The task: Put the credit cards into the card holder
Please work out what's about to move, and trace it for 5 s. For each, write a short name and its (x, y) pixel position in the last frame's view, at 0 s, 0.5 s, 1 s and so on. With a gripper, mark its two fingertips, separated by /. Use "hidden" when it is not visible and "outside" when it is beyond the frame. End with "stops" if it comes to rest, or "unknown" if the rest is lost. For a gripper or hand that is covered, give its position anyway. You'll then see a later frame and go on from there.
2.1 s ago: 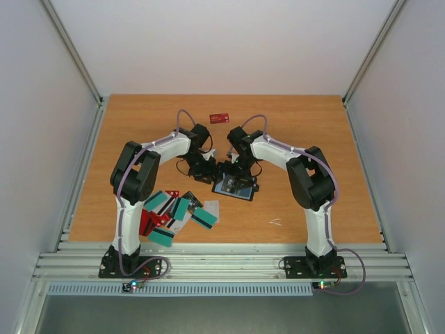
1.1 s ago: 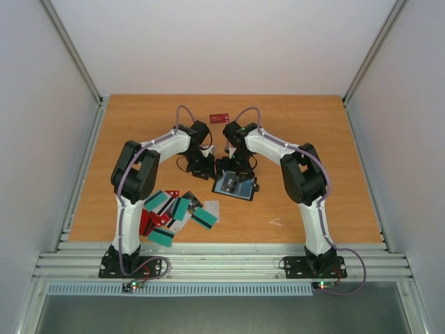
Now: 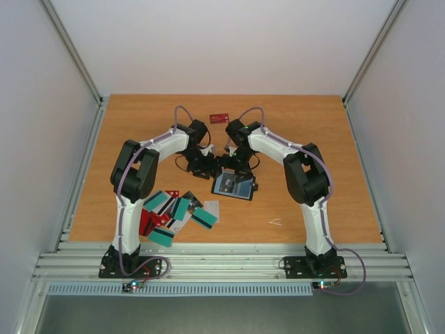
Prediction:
robot's left gripper: (210, 179)/(217, 178) (216, 176)/(221, 175) (218, 179)/(223, 178) (218, 183)/(224, 181) stops
robot's right gripper: (215, 182)/(234, 179) (217, 184)/(234, 184) (221, 183)/(234, 184) (225, 182)/(232, 183) stops

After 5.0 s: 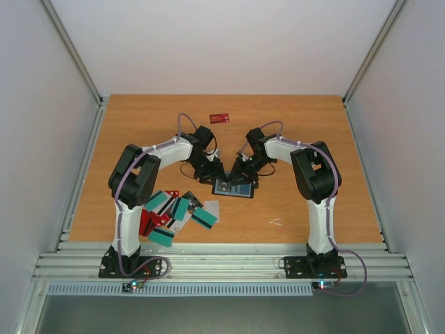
black card: (225, 182) (225, 181) (225, 181) (227, 180) (228, 173) hidden hidden hidden hidden hidden hidden
robot's left gripper: (217, 185)/(227, 183) (222, 184)/(229, 183) (220, 182)/(229, 182) (223, 182)/(224, 182) (226, 172)/(226, 172) (229, 176)/(230, 177) (232, 178)/(235, 180) (240, 187)/(251, 190) (221, 170)/(233, 171) (197, 194)/(209, 194) (166, 219)/(181, 215)
robot's right gripper: (227, 183)/(231, 184) (228, 183)/(231, 184) (228, 183)/(231, 184) (228, 183)/(231, 184) (231, 173)/(238, 174) (259, 179)/(265, 182) (267, 181)/(274, 184) (266, 179)/(273, 182) (266, 174)/(272, 178) (238, 193)/(244, 193) (210, 205)/(215, 202)

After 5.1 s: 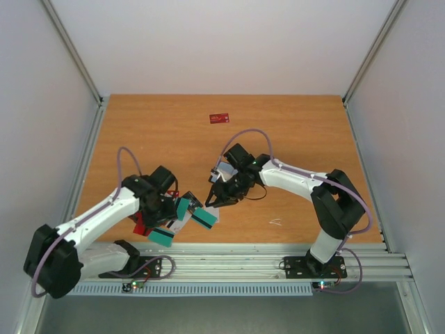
teal card with black stripe: (161, 237) (161, 237) (162, 236) (163, 235) (164, 235) (164, 235) (165, 235) (165, 234) (165, 234) (174, 235) (198, 237)
teal card with black stripe: (204, 218) (204, 218) (204, 218) (204, 218) (204, 218) (204, 218) (204, 218) (204, 218) (204, 218) (206, 216) (214, 210)
teal card with black stripe: (179, 208) (179, 208) (179, 208) (179, 208) (179, 208) (179, 208) (179, 208) (179, 208) (180, 208) (184, 207) (191, 205)
black card: (191, 202) (191, 202) (191, 202) (191, 202) (191, 202) (191, 202) (191, 202) (191, 202) (191, 202) (191, 200) (192, 193)
white card with black stripe: (178, 221) (178, 221) (179, 221) (180, 220) (180, 220) (180, 220) (180, 220) (180, 220) (180, 220) (186, 219) (201, 215)
robot's left gripper: (160, 226)/(175, 220) (149, 243)/(163, 228) (155, 247)/(166, 230) (160, 246)/(170, 228) (163, 246)/(171, 232) (164, 246)/(172, 233) (166, 240)/(175, 228) (161, 249)/(171, 233) (163, 246)/(171, 231) (168, 246)/(177, 234) (200, 246)/(211, 236)
robot's right gripper: (208, 207)/(213, 204) (214, 214)/(219, 212) (214, 214)/(219, 212) (216, 215)/(221, 213) (219, 213)/(224, 211) (218, 214)/(223, 212) (217, 212)/(221, 210) (217, 213)/(222, 211) (218, 214)/(223, 213) (220, 215)/(225, 214) (228, 212)/(233, 210)

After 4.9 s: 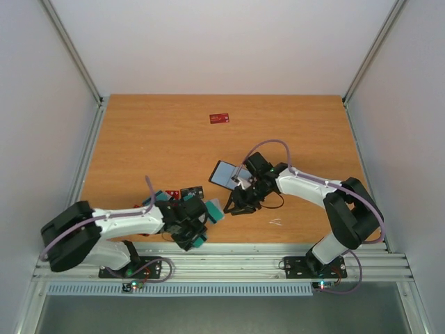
teal card with black stripe: (195, 237) (213, 236) (221, 228) (225, 223) (228, 204) (233, 181) (237, 172) (240, 166) (239, 159) (239, 157) (216, 156)
teal card with black stripe: (213, 212) (220, 204) (220, 201) stops
white card with black stripe: (199, 216) (210, 211) hidden hidden hidden (210, 208) stops
white card: (214, 209) (221, 200) (222, 198) stops
robot's left gripper: (193, 245)/(204, 235) (212, 244)/(221, 238) (218, 219)/(225, 216) (219, 221)/(221, 221) (230, 190)/(230, 190) (233, 170)/(233, 170) (238, 164)/(238, 164) (238, 159)/(243, 156) (236, 158)/(238, 156) (237, 157)/(237, 157) (214, 158)/(214, 158)
robot's right gripper: (226, 213)/(231, 212) (237, 205)/(242, 204) (240, 213)/(245, 214) (239, 213)/(244, 215) (235, 199)/(240, 200) (236, 187)/(237, 186) (242, 176)/(242, 175) (241, 166)/(241, 166) (240, 159)/(240, 159) (240, 158)/(240, 157) (242, 182)/(246, 183)

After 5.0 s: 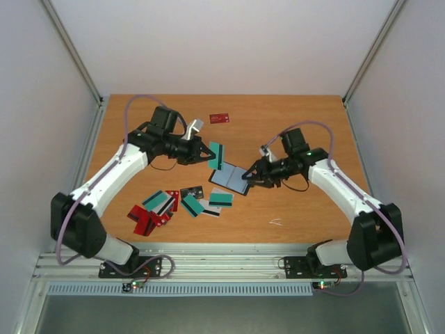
teal card with black stripe: (216, 156) (217, 161) (220, 163) (223, 166) (225, 168) (227, 171) (230, 171) stops
robot's left gripper: (214, 158)/(214, 158) (216, 162)/(216, 162) (219, 164)/(219, 164) (226, 166)/(226, 166) (225, 170)/(225, 170) (227, 173)/(227, 173) (229, 172)/(229, 172) stops
robot's right gripper: (243, 180)/(247, 180) (233, 189)/(237, 190) (237, 186)/(241, 188) (245, 181)/(249, 183) (254, 174)/(258, 176) (254, 176)/(257, 178) stops

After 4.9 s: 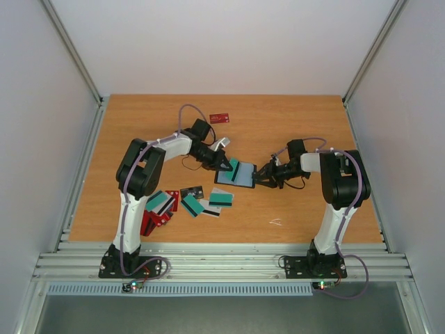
black card holder with clear sleeves: (236, 174) (236, 174) (236, 173) (236, 172) (235, 172) (233, 174) (229, 174) stops
robot's left gripper: (232, 170)/(232, 170) (232, 171)/(232, 171) (235, 171)/(235, 171) (237, 172)/(237, 172) (241, 175)/(241, 175) (237, 178)/(243, 176) (227, 178)/(238, 175) (226, 178)/(239, 176) (226, 176)/(241, 179) (201, 163)/(220, 164) (201, 169)/(216, 167)
robot's right gripper: (253, 179)/(255, 181) (253, 179)/(255, 181) (253, 179)/(255, 181) (253, 179)/(255, 181) (252, 178)/(255, 180) (251, 177)/(253, 179) (247, 177)/(249, 179) (244, 177)/(246, 179) (244, 178)/(246, 179) (244, 179)/(246, 180) (238, 174)/(241, 174)

